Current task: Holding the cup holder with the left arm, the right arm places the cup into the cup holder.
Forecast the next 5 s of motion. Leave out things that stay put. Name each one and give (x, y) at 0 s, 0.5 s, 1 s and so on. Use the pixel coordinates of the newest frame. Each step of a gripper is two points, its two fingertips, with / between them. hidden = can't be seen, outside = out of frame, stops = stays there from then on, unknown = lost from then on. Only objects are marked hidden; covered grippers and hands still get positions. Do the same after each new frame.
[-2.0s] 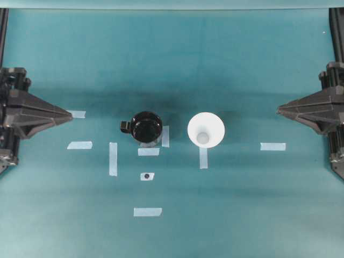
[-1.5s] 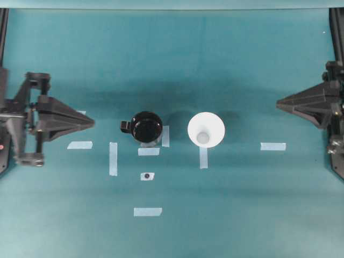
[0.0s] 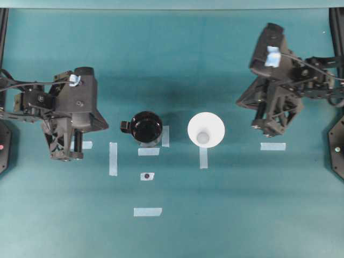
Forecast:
left gripper: (107, 125)/(107, 128) (111, 123)/(111, 127) (114, 122)/(114, 126) (118, 121)/(118, 125) (121, 117)/(120, 135) (125, 114)/(124, 141) (129, 116)/(127, 144) (129, 118)/(128, 141) (130, 120)/(128, 139) (130, 121)/(129, 137) (130, 126)/(129, 133)
right gripper: (236, 101)/(237, 104) (230, 104)/(232, 113) (223, 106)/(227, 121) (216, 109)/(221, 130) (217, 103)/(214, 127) (218, 100)/(209, 127) (216, 104)/(207, 129) (215, 108)/(206, 128) (213, 111)/(206, 127) (212, 114)/(205, 125) (207, 119)/(205, 123)

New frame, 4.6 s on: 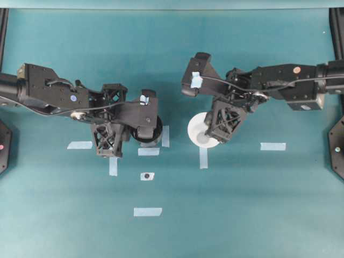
black cup holder with handle: (146, 128) (146, 128) (148, 128) (152, 129) (163, 128) (173, 127) (176, 125) stops
white paper cup: (206, 130) (206, 133) (205, 136) (205, 127) (204, 115) (204, 109) (203, 112) (197, 118) (191, 120) (187, 122) (187, 122)
left gripper: (130, 123)/(129, 135) (130, 126)/(130, 132) (132, 126)/(131, 132) (135, 127)/(135, 133) (147, 127)/(146, 132) (156, 125)/(156, 131) (160, 125)/(160, 131) stops
right gripper: (210, 117)/(205, 123) (206, 119)/(204, 123) (206, 121)/(204, 124) (207, 113)/(205, 117) (205, 104)/(204, 107) (203, 97)/(201, 100) (198, 100)/(197, 103) (193, 107)/(192, 109) (188, 110)/(187, 113) (186, 112)/(185, 115) (186, 111)/(185, 116)

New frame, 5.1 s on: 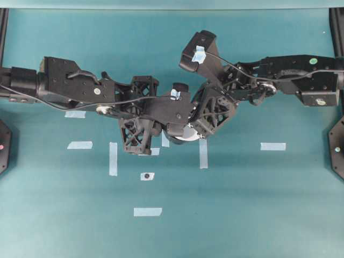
black cup holder with handle: (177, 126) (176, 125) (177, 126) (177, 127) (180, 131) (180, 138) (179, 139) stops
white paper cup: (187, 122) (181, 122) (184, 124) (186, 126) (190, 128) (189, 135) (183, 136) (181, 137) stops
left gripper: (161, 125)/(160, 131) (161, 124)/(160, 130) (161, 126)/(160, 132) (161, 127)/(160, 133) (164, 131)/(163, 137) (163, 139)/(163, 145) (162, 140)/(161, 146) (161, 141)/(160, 147) (160, 135)/(158, 151) (159, 129)/(156, 155) (159, 127)/(157, 154)
right gripper: (186, 111)/(185, 116) (189, 109)/(187, 124) (197, 109)/(192, 124) (204, 110)/(196, 125) (220, 106)/(209, 124) (228, 106)/(217, 125) (229, 107)/(217, 125) (228, 107)/(216, 125) (228, 107)/(216, 125) (228, 107)/(216, 125) (228, 109)/(217, 128)

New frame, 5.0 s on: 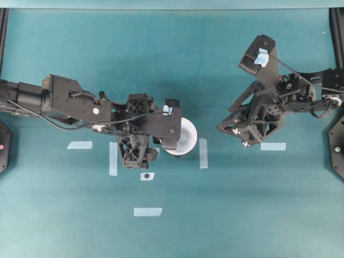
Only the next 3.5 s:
left gripper: (160, 127)/(158, 154) (151, 126)/(149, 153) (149, 124)/(147, 151) (148, 122)/(146, 150) stops

